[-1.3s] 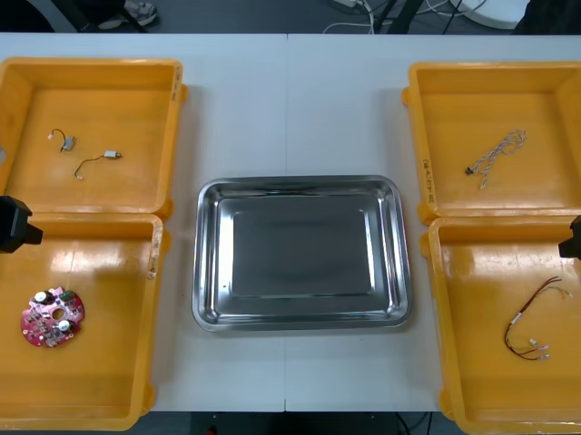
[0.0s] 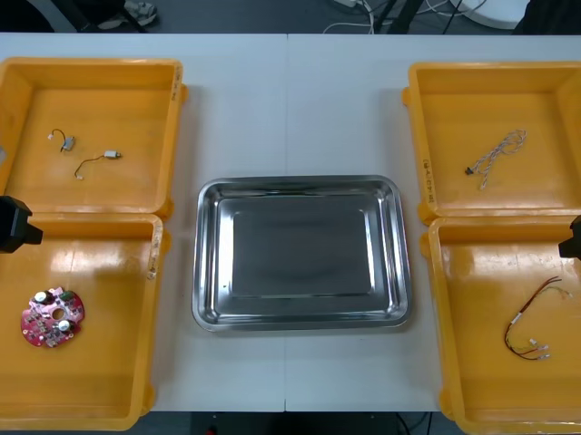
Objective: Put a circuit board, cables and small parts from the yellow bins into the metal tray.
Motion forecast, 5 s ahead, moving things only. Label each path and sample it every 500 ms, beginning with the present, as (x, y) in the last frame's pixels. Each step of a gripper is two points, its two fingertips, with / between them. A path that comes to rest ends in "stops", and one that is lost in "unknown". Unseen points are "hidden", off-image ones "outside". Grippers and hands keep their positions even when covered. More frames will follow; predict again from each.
robot's left gripper: (40, 239)/(6, 239) (40, 239)/(6, 239) (40, 239)/(6, 239) (40, 239)/(6, 239) (40, 239)/(6, 239) (40, 239)/(6, 239) (40, 239)/(6, 239) (43, 253)/(9, 254) (31, 259)/(2, 246) (31, 253)/(5, 237) (30, 262)/(12, 238)
robot's right gripper: (561, 252)/outside (561, 252)/outside (561, 252)/outside (561, 252)/outside (561, 252)/outside (561, 252)/outside (561, 252)/outside (565, 246)/outside (558, 255)/outside (538, 277)/(571, 289) (524, 297)/(554, 311)

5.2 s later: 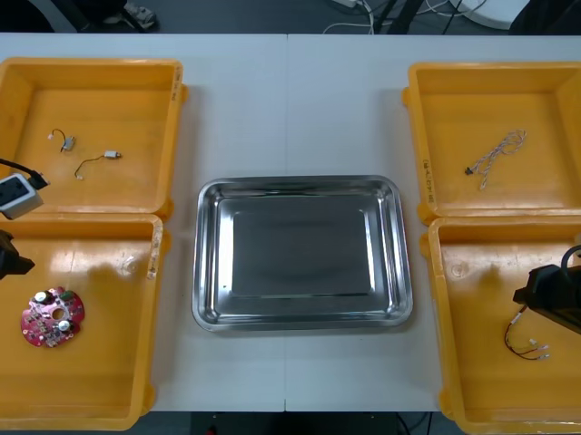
round red circuit board: (53, 317) (53, 317) (53, 317) (53, 317) (53, 317) (54, 320) (55, 322) (56, 319) (49, 307) (42, 295) (95, 288)
red, black and yellow wire harness: (533, 320) (533, 320) (533, 320) (533, 320) (533, 320) (536, 319) (545, 308) (570, 288) hidden hidden (570, 217)
robot's left gripper: (31, 267)/(12, 243) (57, 283)/(41, 259) (61, 294)/(45, 271) (67, 304)/(53, 280) (73, 310)/(59, 286) (75, 315)/(61, 291) (69, 304)/(67, 301) (68, 301)/(66, 298) (48, 287)/(46, 284) (57, 273)/(55, 270) (107, 261)/(105, 257)
robot's right gripper: (515, 298)/(545, 313) (512, 301)/(540, 319) (510, 304)/(536, 322) (500, 309)/(527, 327) (499, 312)/(524, 329) (512, 320)/(512, 320) (532, 312)/(533, 313) (565, 286)/(566, 286) (579, 271)/outside outside (572, 239)/(573, 239)

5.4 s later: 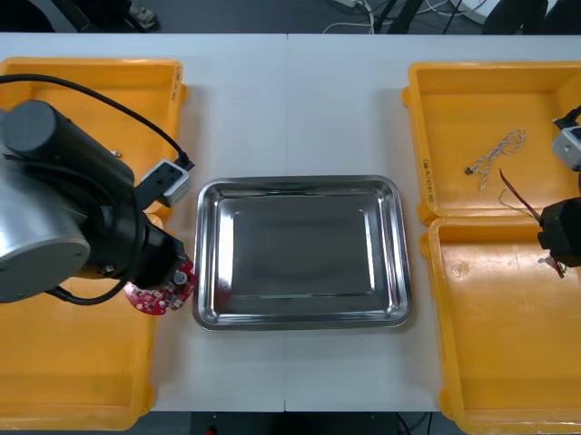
round red circuit board: (160, 282) (202, 287) (224, 288) (240, 288) (249, 287) stops
red, black and yellow wire harness: (538, 225) (499, 240) (493, 243) (494, 242) (494, 242) (494, 242) (495, 241) (491, 245) (484, 251) (468, 255) (414, 252)
robot's left gripper: (163, 254)/(160, 252) (206, 260)/(202, 258) (225, 261)/(222, 259) (239, 261)/(236, 259) (249, 262)/(246, 261) (248, 260)/(245, 259) (248, 264)/(245, 262) (260, 270)/(237, 259) (263, 269)/(237, 256) (248, 259)/(221, 248) (222, 232)/(192, 223)
robot's right gripper: (541, 242)/(542, 241) (506, 257)/(507, 257) (499, 262)/(500, 261) (499, 261)/(500, 261) (500, 260)/(501, 260) (500, 260)/(501, 260) (500, 260)/(501, 260) (500, 259)/(501, 259) (500, 260)/(501, 259) (479, 275)/(480, 274) (419, 267)/(420, 267)

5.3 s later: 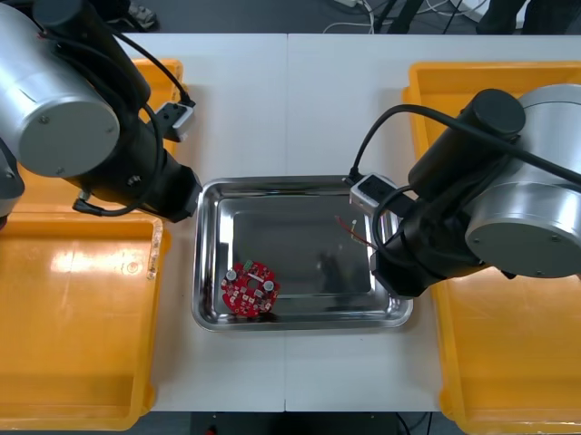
red, black and yellow wire harness: (381, 250) (358, 261) (350, 272) (343, 282) stops
robot's left gripper: (192, 209)/(161, 199) (142, 184)/(112, 176) (101, 173)/(73, 162) (72, 159)/(46, 148) (62, 145)/(36, 135) (58, 139)/(31, 130) (57, 139)/(30, 131) (62, 144)/(36, 137) (75, 143)/(49, 135) (79, 148)/(53, 142) (75, 148)/(66, 146)
robot's right gripper: (390, 267)/(390, 266) (371, 273)/(371, 272) (367, 279)/(367, 278) (355, 280)/(356, 280) (355, 293)/(357, 277) (357, 302)/(360, 274) (379, 292)/(382, 262) (387, 228)/(398, 199) (457, 186)/(474, 158) (502, 164)/(526, 144) (524, 149)/(555, 138)

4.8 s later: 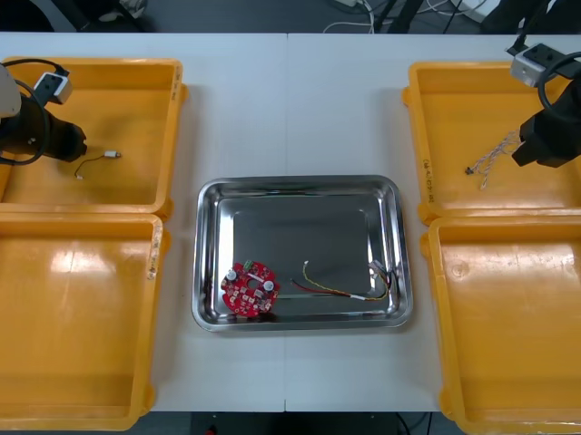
twisted white cable bundle: (497, 157) (497, 157) (497, 157) (497, 157) (497, 157) (497, 157) (497, 157) (497, 157) (497, 157) (497, 155) (502, 143)
robot's left gripper: (82, 150)/(57, 143) (73, 148)/(68, 147) (77, 148)/(72, 147) (65, 127)/(60, 124) (93, 114)/(87, 113) (179, 125)/(173, 122) (228, 180)/(222, 179) (240, 212)/(234, 211) (242, 219)/(237, 218) (258, 217)/(233, 212) (250, 229)/(223, 222)
robot's right gripper: (518, 160)/(545, 143) (527, 139)/(562, 133) (524, 139)/(559, 139) (524, 142)/(559, 146) (508, 127)/(540, 136) (505, 128)/(535, 138) (493, 129)/(518, 144) (478, 146)/(501, 162) (475, 156)/(496, 171) (483, 160)/(485, 161) (484, 156)/(484, 156)

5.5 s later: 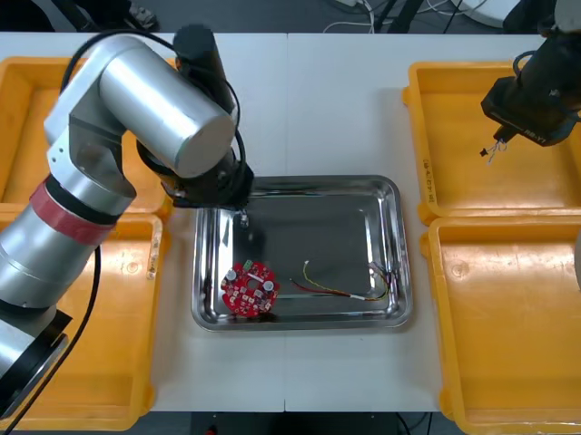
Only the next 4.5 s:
twisted white cable bundle: (507, 132) (512, 98) (465, 110) (419, 142) (376, 173) (342, 195) (326, 209) (319, 214) (320, 218) (320, 222)
robot's left gripper: (237, 201)/(208, 196) (193, 169)/(161, 168) (156, 153)/(126, 148) (139, 142)/(110, 143) (129, 152)/(102, 148) (126, 157)/(100, 154) (125, 155)/(99, 153) (125, 155)/(99, 153) (118, 153)/(106, 152) (118, 157)/(106, 156)
robot's right gripper: (498, 139)/(498, 140) (508, 100)/(509, 101) (464, 114)/(465, 114) (425, 145)/(425, 144) (397, 181)/(398, 180) (362, 190)/(362, 189) (343, 206)/(343, 206) (342, 213)/(342, 212) (342, 229)/(343, 203) (352, 233)/(352, 205)

